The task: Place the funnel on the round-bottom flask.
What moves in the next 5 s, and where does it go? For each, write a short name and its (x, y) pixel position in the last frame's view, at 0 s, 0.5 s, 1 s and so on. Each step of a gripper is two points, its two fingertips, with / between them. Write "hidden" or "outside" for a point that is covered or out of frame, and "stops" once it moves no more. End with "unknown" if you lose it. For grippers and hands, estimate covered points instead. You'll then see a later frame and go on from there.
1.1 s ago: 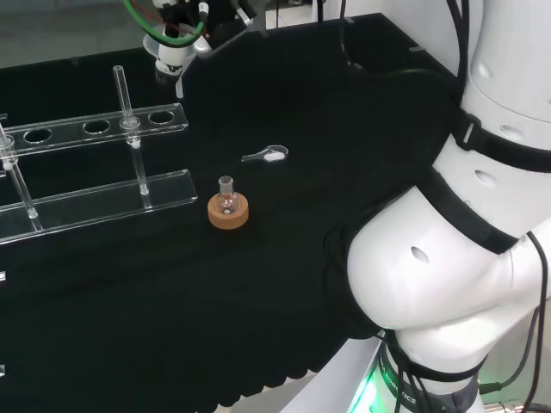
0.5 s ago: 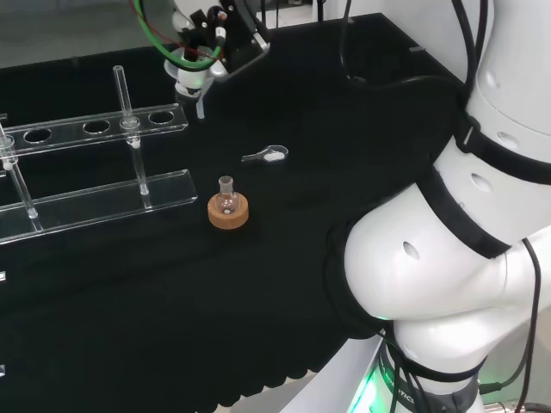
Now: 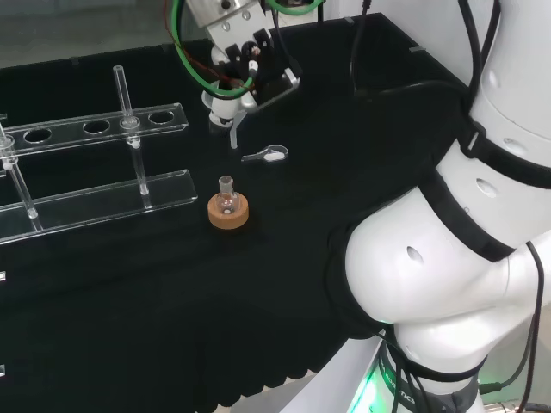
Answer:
translucent plastic funnel: (228, 110) (228, 129) (234, 130) (203, 120) (213, 113) (261, 110) (244, 127) (235, 136) (232, 140) (230, 146) (228, 149)
robot gripper: (217, 130)/(226, 120) (215, 149)/(225, 139) (222, 150)/(231, 139) (195, 142)/(203, 131) (203, 136)/(212, 125) (247, 131)/(256, 120) (232, 147)/(240, 137) (223, 157)/(232, 147) (222, 160)/(230, 150) (219, 166)/(228, 155) (219, 169)/(227, 158)

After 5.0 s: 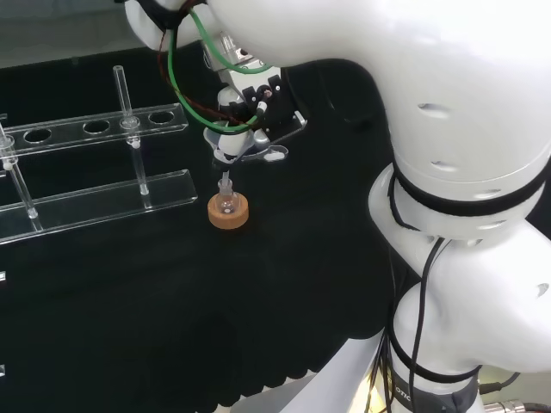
translucent plastic funnel: (228, 149) (229, 153) (229, 155) (228, 157) (228, 158) (228, 159) (228, 162) stops
robot gripper: (219, 169)/(227, 158) (220, 172)/(228, 162) (219, 173)/(228, 163) (219, 174)/(227, 164) (219, 175)/(227, 165) (218, 175)/(227, 166) (217, 175)/(226, 166) (216, 175)/(224, 166) (210, 169)/(220, 162) (202, 161)/(213, 156) (214, 138)/(223, 140)

